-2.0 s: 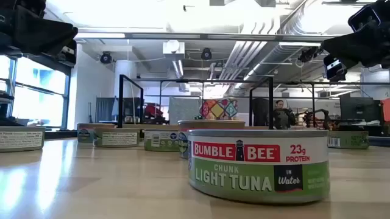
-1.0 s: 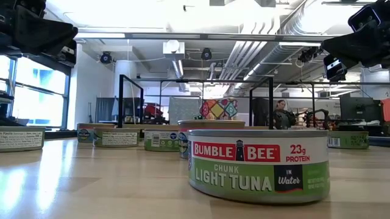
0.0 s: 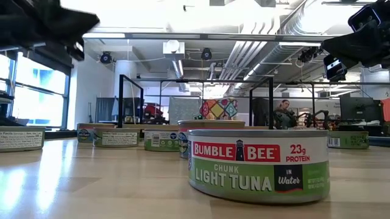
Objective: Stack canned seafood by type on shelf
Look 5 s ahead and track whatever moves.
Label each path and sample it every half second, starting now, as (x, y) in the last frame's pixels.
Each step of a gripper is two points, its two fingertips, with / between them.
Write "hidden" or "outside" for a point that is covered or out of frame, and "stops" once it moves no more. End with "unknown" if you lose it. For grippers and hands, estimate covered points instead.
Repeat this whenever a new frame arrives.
green tuna can with nutrition label: (116, 137) (116, 137) (116, 137) (116, 137) (116, 137) (116, 137) (124, 137) (137, 137) (145, 137) (145, 137) (135, 138)
robot's left gripper: (100, 23)/(98, 20) (117, 25)/(116, 23) (138, 34)/(135, 28) (134, 76)/(125, 71) (115, 107)/(106, 108) (108, 119)/(100, 124) (111, 128)/(105, 136) (123, 138)/(123, 145) (130, 135)/(127, 145) (145, 113)/(143, 115) (130, 137)/(123, 140)

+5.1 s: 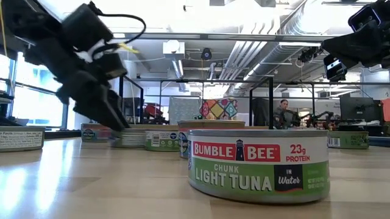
green tuna can with nutrition label: (133, 138) (90, 137) (87, 136) (99, 137) (110, 138) (123, 139) (143, 139) (146, 139) (155, 139) (165, 139) (175, 139)
green tuna can with barcode: (167, 140) (167, 140) (167, 140) (167, 140) (167, 140) (171, 140) (188, 140) (191, 140) hidden hidden hidden
robot's left gripper: (121, 136)/(112, 139) (92, 117)/(79, 121) (84, 123)/(66, 129) (71, 126)/(50, 129) (94, 131)/(80, 133) (119, 134)/(109, 140) (132, 129)/(128, 133) (138, 126)/(134, 129) (148, 140)/(143, 148) (161, 134)/(158, 138) (164, 132)/(162, 134)

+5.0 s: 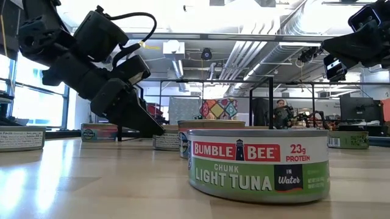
green tuna can with nutrition label: (175, 139) (179, 139) (196, 139) hidden hidden hidden hidden hidden hidden hidden (179, 139)
robot's left gripper: (164, 132)/(162, 134) (170, 127)/(166, 130) (185, 131)/(186, 137) (186, 138)/(188, 142) (176, 144)/(176, 148) (172, 130)/(173, 133) (183, 118)/(183, 118) (165, 139)/(165, 141) (152, 131)/(149, 134) (151, 145)/(144, 152) (159, 148)/(154, 153)
robot's right gripper: (323, 47)/(323, 47) (323, 47)/(323, 47) (323, 47)/(323, 47) (323, 47)/(323, 47) (323, 47)/(323, 47) (319, 43)/(319, 43) (309, 13)/(309, 13) (256, 74)/(256, 74) (203, 109)/(203, 109) (193, 135)/(193, 135) (171, 135)/(171, 135)

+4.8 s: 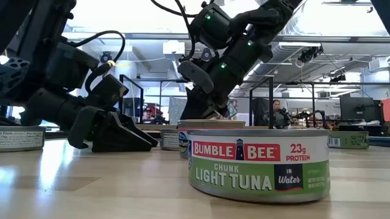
green tuna can with nutrition label: (183, 139) (173, 139) (173, 139) (173, 139) (173, 139) (172, 139) (158, 138) (150, 132) (150, 125) (157, 125) (165, 125)
robot's left gripper: (156, 146)/(150, 152) (165, 147)/(163, 151) (167, 146)/(164, 151) (162, 148)/(158, 153) (167, 149)/(164, 155) (172, 145)/(168, 151) (150, 147)/(146, 153) (134, 120)/(133, 119) (133, 128)/(131, 132) (150, 131)/(147, 137) (144, 108)/(137, 117)
robot's right gripper: (179, 134)/(179, 134) (168, 135)/(168, 135) (160, 122)/(160, 122) (207, 137)/(207, 137) (189, 148)/(189, 148) (179, 146)/(179, 146) (193, 134)/(193, 134) (218, 141)/(218, 141) (190, 128)/(193, 128) (163, 114)/(180, 119) (181, 131)/(196, 131)

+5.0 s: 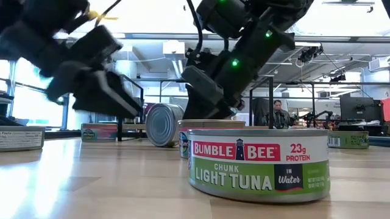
green tuna can with nutrition label: (165, 125) (161, 125) (157, 120) (155, 114) (155, 115) (155, 116) (152, 117) (153, 117) (157, 118) stops
blue and pink salmon can: (211, 141) (223, 142) (230, 143) stops
Bumble Bee light tuna can: (259, 166) (267, 169) (272, 171) stops
robot's left gripper: (144, 108)/(137, 117) (173, 102)/(158, 113) (170, 107)/(164, 111) (168, 89)/(166, 94) (169, 102)/(168, 108) (168, 111)/(166, 119) (168, 115)/(166, 123) (170, 114)/(168, 122) (170, 96)/(169, 104) (162, 105)/(162, 106) (163, 97)/(163, 97)
robot's right gripper: (181, 131)/(196, 131) (187, 136)/(200, 135) (194, 138)/(206, 135) (198, 103)/(213, 99) (198, 96)/(213, 93) stops

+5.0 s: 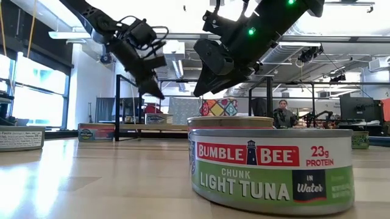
blue and pink salmon can: (230, 143) (230, 143) (230, 143) (230, 143) (230, 143) (230, 143) (230, 143) (212, 141) (194, 140) (177, 139) (160, 137)
robot's left gripper: (163, 97)/(163, 97) (166, 106)/(166, 106) (165, 114)/(165, 114) (162, 111)/(162, 111) (165, 89)/(165, 89) (158, 88)/(158, 88) (120, 94)/(120, 94) (91, 97)/(91, 97) (96, 96)/(96, 96) (85, 107)/(85, 107) (93, 114)/(93, 114)
robot's right gripper: (196, 94)/(212, 92) (195, 94)/(211, 92) (195, 94)/(211, 92) (195, 94)/(211, 92) (194, 99)/(208, 98) (241, 90)/(236, 96) (226, 107)/(234, 116) (191, 121)/(204, 125) (146, 118)/(165, 118) (147, 79)/(161, 81) (195, 119)/(198, 121)

